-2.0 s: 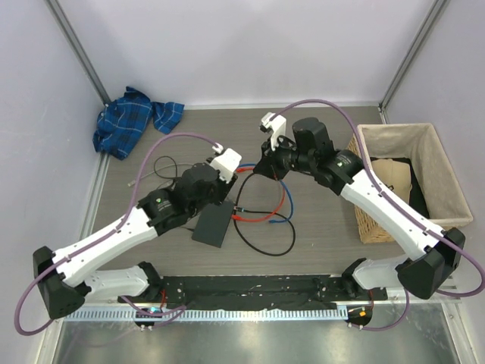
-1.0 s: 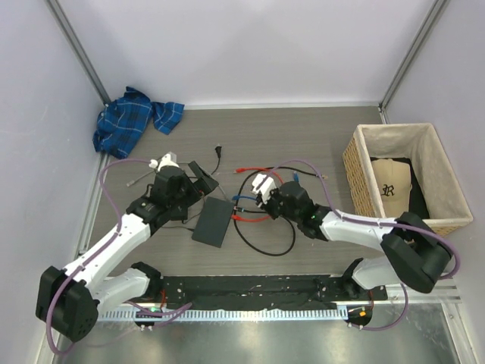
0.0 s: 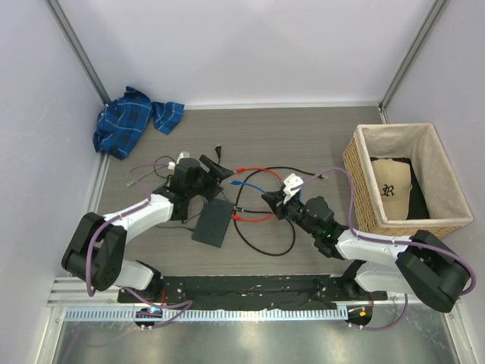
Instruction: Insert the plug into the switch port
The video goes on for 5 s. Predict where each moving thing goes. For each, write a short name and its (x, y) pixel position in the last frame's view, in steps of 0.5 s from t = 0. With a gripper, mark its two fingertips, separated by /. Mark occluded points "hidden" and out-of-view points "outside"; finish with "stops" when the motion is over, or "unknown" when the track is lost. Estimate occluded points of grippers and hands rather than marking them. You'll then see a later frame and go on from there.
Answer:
blue ethernet cable: (273, 199) (272, 200) (271, 202) (273, 210) (276, 214) (278, 218) (281, 224) stops
robot's left gripper: (222, 187)/(232, 172) (231, 180)/(234, 175) (233, 177)/(234, 176) (236, 187)/(237, 186) (240, 189)/(241, 188) (240, 191)/(241, 190) (208, 190)/(229, 182) (194, 206)/(218, 201) (195, 212)/(218, 207) stops
robot's right gripper: (264, 194)/(265, 193) (263, 195)/(264, 194) (264, 199)/(265, 198) (257, 202)/(267, 192) (242, 203)/(249, 196) (244, 202)/(246, 200) (247, 223)/(249, 221) (243, 233)/(244, 231) (241, 229)/(242, 226) stops

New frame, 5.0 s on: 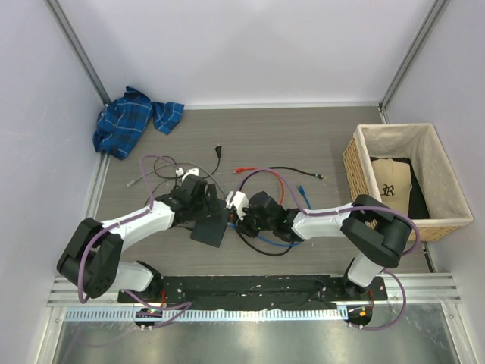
robot's left gripper: (197, 215)/(219, 210) (198, 216)/(220, 210) (200, 215)/(221, 209) (199, 214)/(220, 209) (200, 215)/(220, 210) (201, 217)/(222, 213) (202, 218)/(223, 215) (203, 219)/(224, 217) (202, 221)/(225, 221) (203, 211)/(228, 211) (161, 181)/(191, 177)
robot's right gripper: (237, 228)/(238, 226) (234, 228)/(236, 225) (235, 226)/(236, 223) (232, 225)/(233, 222) (232, 225)/(233, 222) (232, 225)/(233, 223) (232, 228)/(233, 226) (233, 227)/(234, 225) (235, 231)/(236, 228) (233, 230)/(238, 221) (232, 194)/(243, 183)

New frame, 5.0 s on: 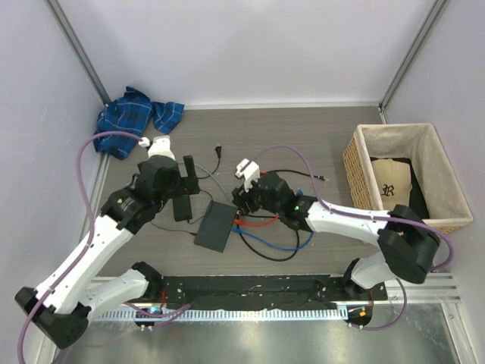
gray ethernet cable: (180, 177) (180, 177) (184, 177) (207, 174) (229, 170) (251, 174) (259, 178) (259, 180) (259, 181) (255, 176) (261, 192)
robot's left gripper: (168, 182)/(197, 178) (141, 190)/(171, 186) (139, 190)/(169, 185) (140, 190)/(170, 186) (140, 191)/(170, 186) (154, 192)/(183, 190) (173, 186)/(199, 190) (197, 170)/(218, 180) (219, 173)/(230, 181) (217, 169)/(218, 170) (219, 175)/(220, 176)
robot's right gripper: (234, 201)/(245, 190) (216, 183)/(226, 175) (214, 183)/(219, 178) (225, 172)/(225, 172) (249, 151)/(249, 151) (279, 183)/(280, 183) (288, 186)/(288, 186) (287, 185)/(288, 185) (287, 186)/(288, 186) (279, 192)/(289, 187) (259, 180)/(276, 166)

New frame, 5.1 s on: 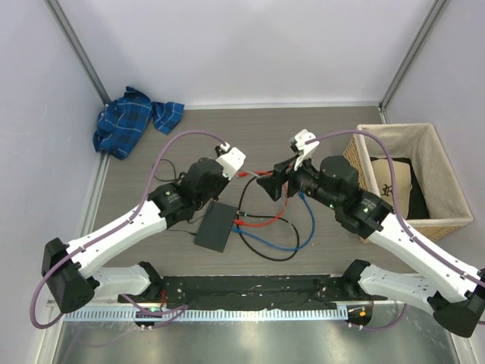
gray ethernet cable: (261, 193) (267, 197) (267, 193) (265, 192) (263, 193) (261, 194) (254, 201) (261, 226) stops
robot's left gripper: (220, 176)/(220, 177) (223, 178)/(223, 179) (194, 169)/(223, 179) (181, 188)/(200, 171) (210, 185)/(220, 164) (224, 177)/(225, 175) (225, 192)/(225, 192) (232, 212)/(232, 212) stops
robot's right gripper: (258, 179)/(275, 166) (252, 180)/(259, 174) (254, 174)/(255, 173) (252, 179)/(252, 178) (247, 184)/(248, 183) (246, 186)/(247, 185) (246, 204)/(253, 190) (242, 190)/(256, 178) (230, 189)/(241, 184) (223, 180)/(234, 177) (224, 181)/(231, 179)

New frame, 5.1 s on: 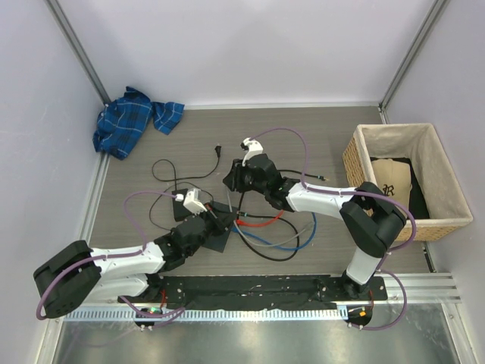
gray ethernet cable: (265, 225) (265, 225) (265, 225) (276, 225) (283, 229) (287, 232) stops
robot's left gripper: (234, 213)/(235, 213) (234, 213)/(235, 213) (234, 214)/(235, 213) (221, 210)/(233, 207) (197, 208)/(218, 202) (192, 223)/(215, 218) (195, 223)/(217, 220) (199, 222)/(221, 218) stops
robot's right gripper: (224, 181)/(230, 180) (222, 182)/(228, 181) (224, 183)/(224, 183) (235, 193)/(236, 192) (249, 210)/(250, 209) (239, 241)/(239, 240) (237, 239)/(237, 238) (235, 238)/(236, 237) stops

